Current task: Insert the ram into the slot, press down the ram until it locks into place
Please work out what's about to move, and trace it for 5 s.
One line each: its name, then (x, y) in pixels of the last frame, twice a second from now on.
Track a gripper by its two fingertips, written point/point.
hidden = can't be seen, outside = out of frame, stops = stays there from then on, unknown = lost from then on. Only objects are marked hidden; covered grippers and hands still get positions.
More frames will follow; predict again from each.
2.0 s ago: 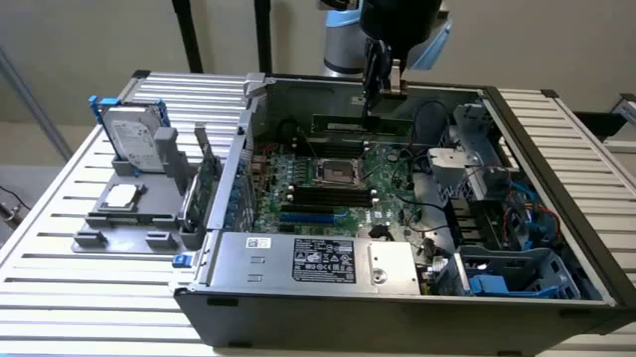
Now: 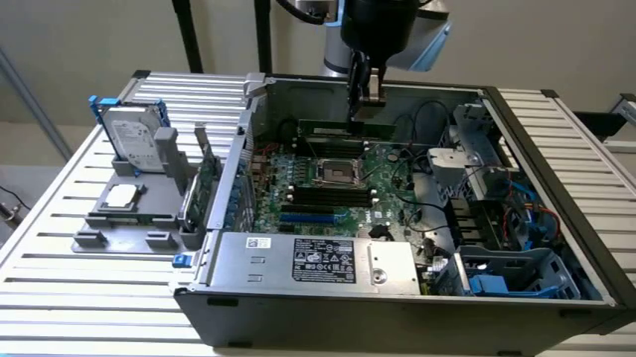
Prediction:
green RAM stick: (347, 130) (341, 132) (338, 135) (338, 138) (338, 142) (337, 146) (337, 150) (337, 155) (337, 160) (336, 165) (335, 170)
robot gripper: (355, 132)/(355, 125) (349, 134)/(349, 127) (346, 136)/(346, 129) (345, 139)/(345, 132) (345, 143)/(345, 136) (345, 148)/(345, 141) (345, 152)/(345, 145) (345, 157)/(345, 150) (344, 162)/(344, 155) (343, 167)/(343, 160) (343, 172)/(343, 165)

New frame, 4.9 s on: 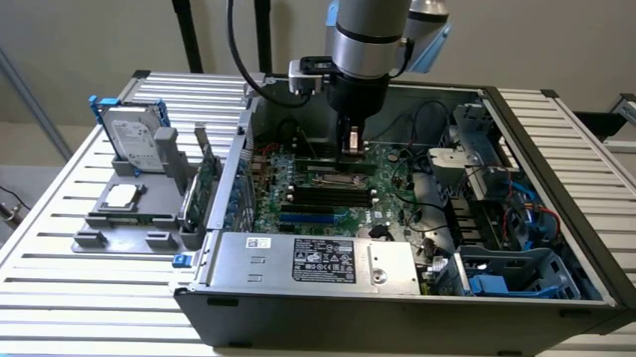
green RAM stick: (335, 169) (335, 174) (335, 179) (334, 182) (334, 185) (333, 188) stops
robot gripper: (343, 171)/(343, 164) (342, 176)/(342, 169) (342, 181)/(342, 175) (341, 184)/(341, 177) (341, 187)/(341, 180) (340, 190)/(340, 183) stops

